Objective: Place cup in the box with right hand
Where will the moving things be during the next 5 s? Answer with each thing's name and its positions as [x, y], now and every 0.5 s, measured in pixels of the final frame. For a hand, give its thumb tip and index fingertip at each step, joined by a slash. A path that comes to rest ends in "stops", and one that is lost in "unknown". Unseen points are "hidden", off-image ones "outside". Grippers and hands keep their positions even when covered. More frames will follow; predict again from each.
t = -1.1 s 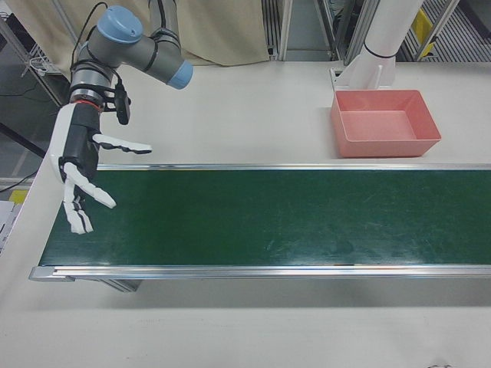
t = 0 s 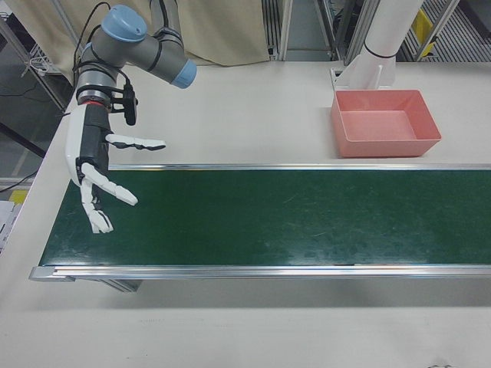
blue plastic cup: hidden hidden hidden hidden hidden hidden [480, 204] [439, 204] [397, 203] [355, 203] [325, 194]
five-fingered robot hand: [164, 144]/[136, 202] [230, 163]/[212, 219] [289, 179]/[279, 234] [302, 184]/[293, 236] [315, 189]/[307, 238] [321, 188]/[314, 238] [322, 184]/[315, 236] [324, 183]/[317, 235] [326, 182]/[319, 234] [327, 177]/[322, 231] [322, 168]/[320, 219]

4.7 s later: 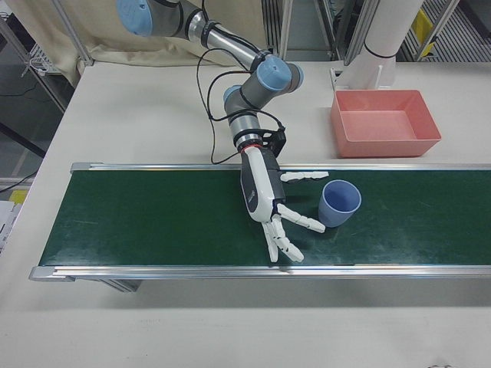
blue plastic cup: [339, 203] [318, 189] [296, 175] [325, 142] [359, 107] [380, 91] [370, 115] hidden hidden hidden [366, 117]
five-fingered robot hand: [328, 174]/[324, 229] [319, 165]/[318, 214] [310, 157]/[313, 199] [336, 124]/[344, 162] [366, 90]/[381, 123] [386, 68]/[406, 100] [387, 74]/[408, 111] [388, 74]/[409, 114] [348, 89]/[358, 137] [293, 110]/[290, 168] [239, 119]/[223, 180]

